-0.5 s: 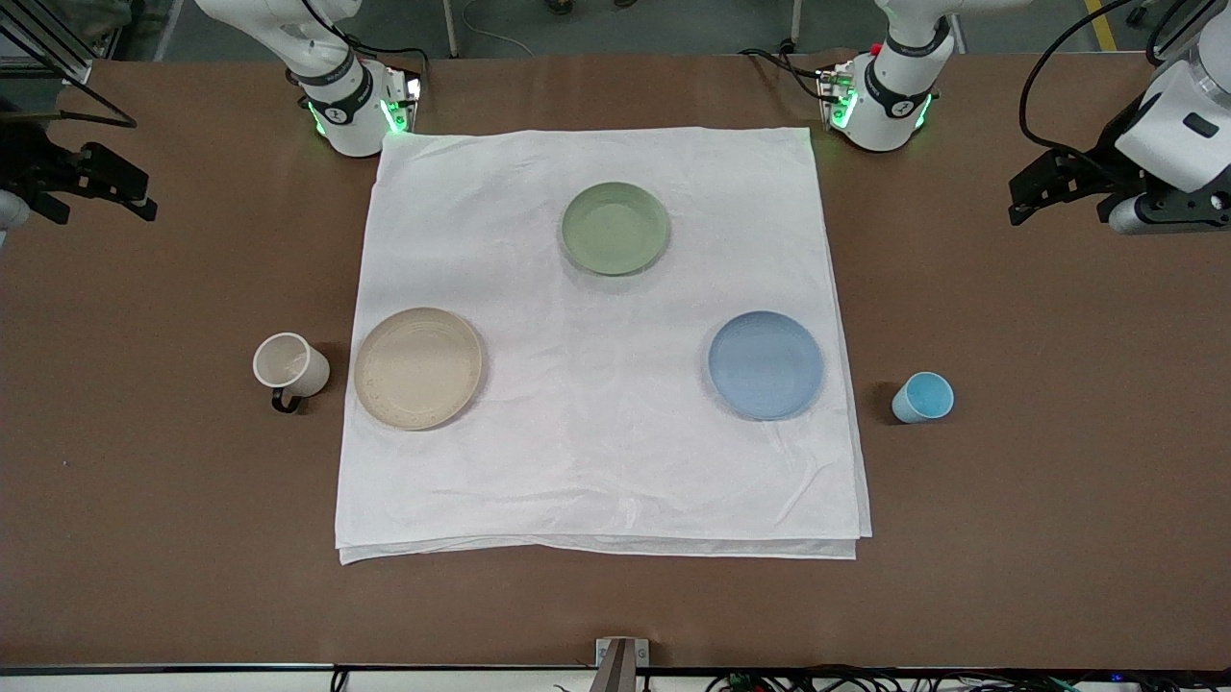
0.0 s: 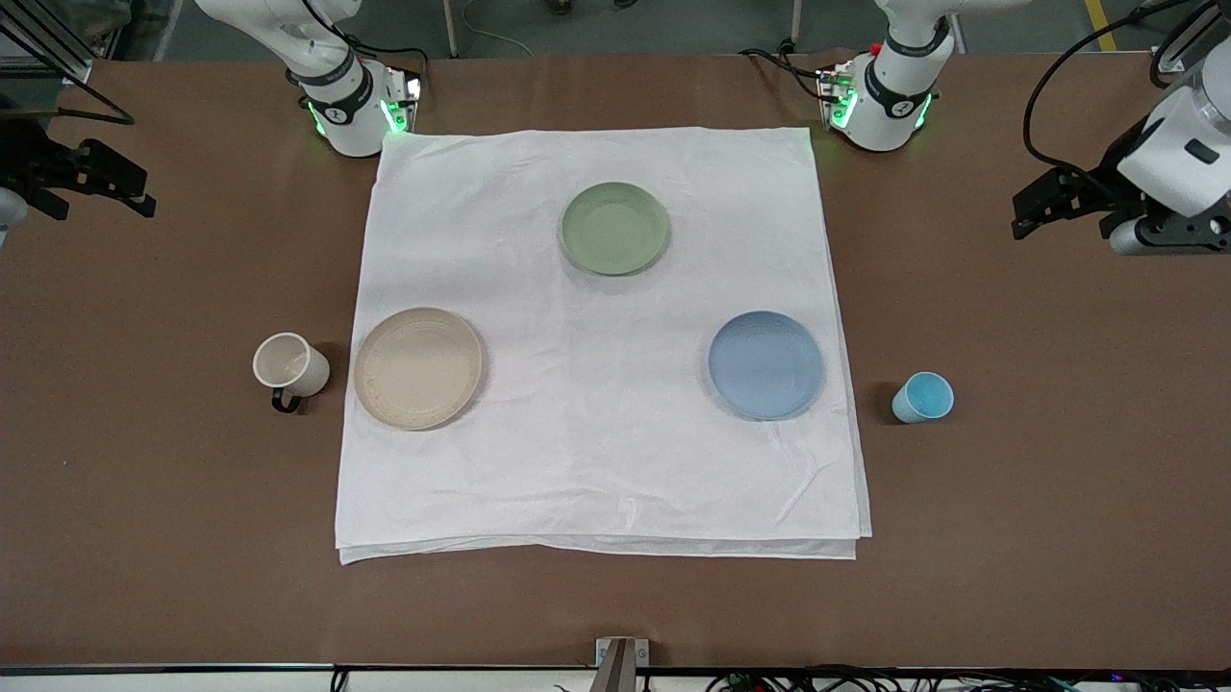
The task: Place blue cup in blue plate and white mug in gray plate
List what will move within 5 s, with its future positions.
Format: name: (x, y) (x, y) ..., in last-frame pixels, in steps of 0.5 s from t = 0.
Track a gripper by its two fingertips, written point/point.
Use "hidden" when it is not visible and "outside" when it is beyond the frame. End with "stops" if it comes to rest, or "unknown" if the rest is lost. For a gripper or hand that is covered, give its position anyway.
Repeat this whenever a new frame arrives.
blue cup: (923, 398) (923, 398) (923, 398) (923, 398) (907, 393) (832, 368) (781, 355) stops
white mug with black handle: (290, 369) (290, 369) (290, 369) (290, 369) (291, 368) (295, 364) (299, 360) (323, 355) (378, 349) (404, 346) (404, 346)
robot's left gripper: (1017, 233)/(1097, 232) (1005, 343)/(1074, 340) (958, 386)/(1015, 381) (932, 401)/(972, 395) (931, 402)/(943, 401) (853, 371)/(854, 371) (789, 348)/(790, 347) (791, 352)/(796, 350) (838, 385)/(881, 369) (988, 337)/(1063, 326) (1065, 240)/(1154, 237)
robot's right gripper: (69, 213)/(149, 210) (72, 212)/(153, 209) (71, 218)/(152, 215) (140, 334)/(207, 333) (227, 379)/(279, 386) (269, 387)/(313, 392) (289, 392)/(301, 394) (302, 389)/(312, 391) (391, 378)/(400, 380) (360, 376)/(400, 384) (237, 357)/(298, 359)

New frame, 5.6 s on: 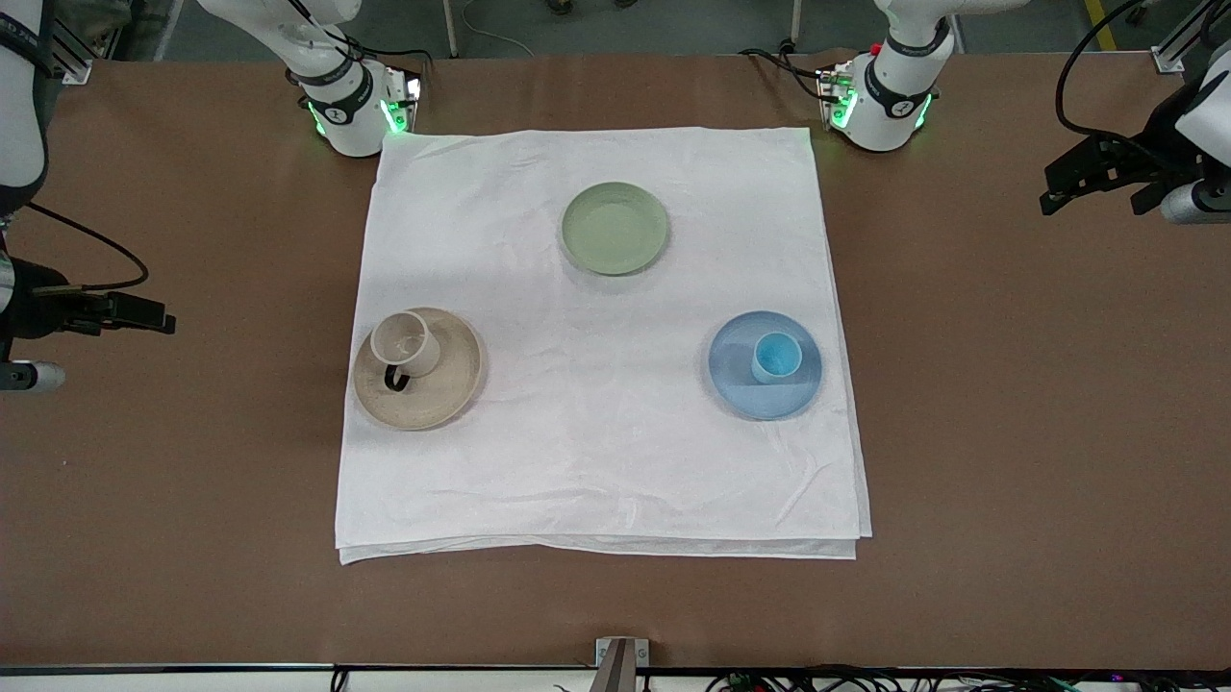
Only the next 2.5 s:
robot's left gripper: (1046, 208)/(1129, 208) (1042, 217)/(1124, 217) (1036, 236)/(1116, 235) (1041, 235)/(1123, 233) stops
robot's right gripper: (104, 328)/(172, 326) (107, 319)/(176, 316) (112, 278)/(186, 273) (74, 214)/(151, 210) stops

